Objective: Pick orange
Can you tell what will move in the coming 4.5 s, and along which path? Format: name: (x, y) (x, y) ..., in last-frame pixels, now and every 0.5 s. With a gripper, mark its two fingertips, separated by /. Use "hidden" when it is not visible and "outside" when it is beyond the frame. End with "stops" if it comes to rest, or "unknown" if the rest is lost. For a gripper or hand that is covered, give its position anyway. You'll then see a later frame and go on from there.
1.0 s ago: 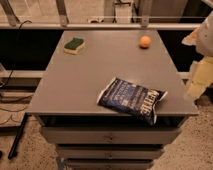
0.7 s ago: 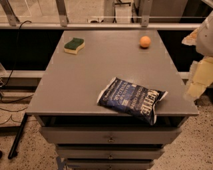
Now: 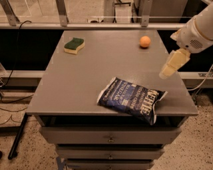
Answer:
orange: (145, 42) (145, 42) (145, 42) (145, 42) (145, 42) (145, 42) (145, 42) (145, 41) (144, 40) (141, 36)
robot gripper: (162, 76)/(171, 37) (150, 66)/(164, 36) (144, 57)/(162, 37) (144, 52)/(164, 35) (142, 47)/(163, 34) (139, 47)/(160, 34) (137, 46)/(156, 35) (139, 45)/(147, 38) (139, 44)/(144, 37) (136, 41)/(142, 32)

